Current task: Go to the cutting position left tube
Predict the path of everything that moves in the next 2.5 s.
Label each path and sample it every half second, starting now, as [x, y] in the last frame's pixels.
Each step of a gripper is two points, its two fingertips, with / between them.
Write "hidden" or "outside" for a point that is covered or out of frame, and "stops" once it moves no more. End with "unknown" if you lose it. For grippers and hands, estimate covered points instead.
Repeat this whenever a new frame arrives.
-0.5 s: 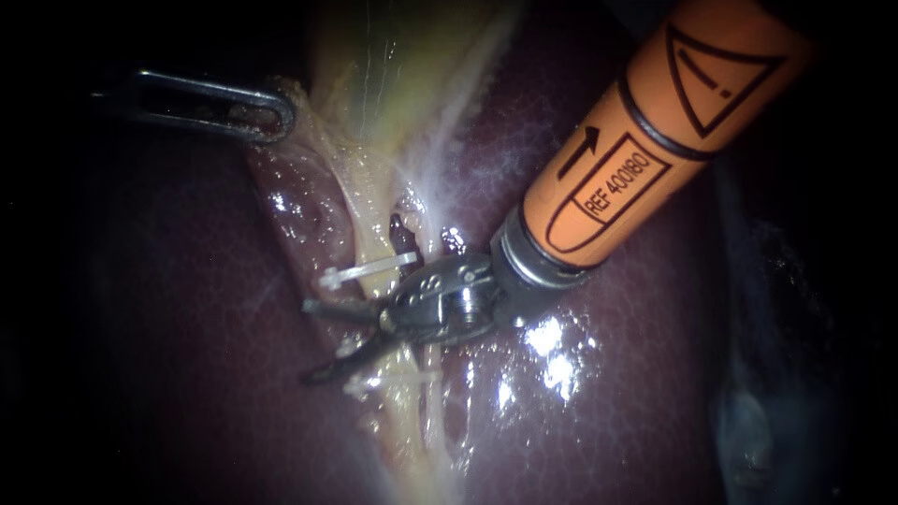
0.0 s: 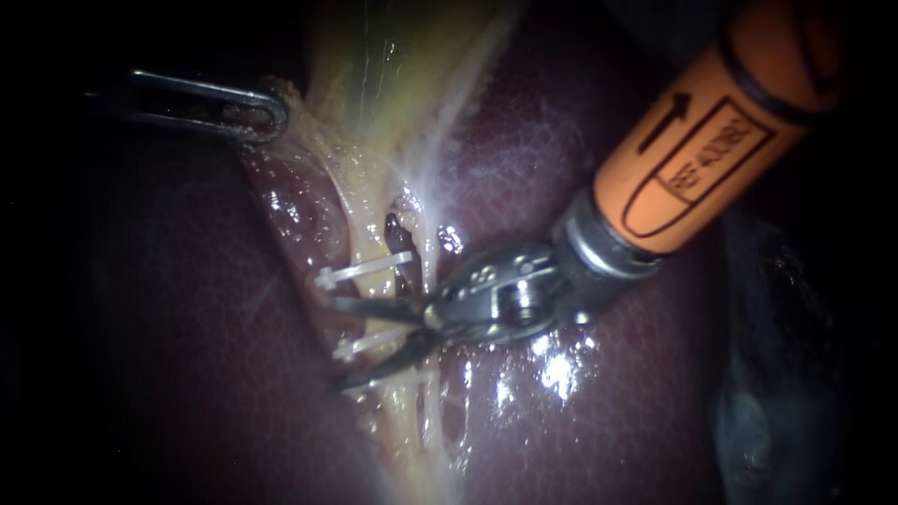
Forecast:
right gripper: [334, 303]/[334, 389] [406, 283]/[404, 356] [389, 271]/[393, 331] [345, 284]/[361, 343] [302, 297]/[329, 356] [276, 304]/[310, 363]

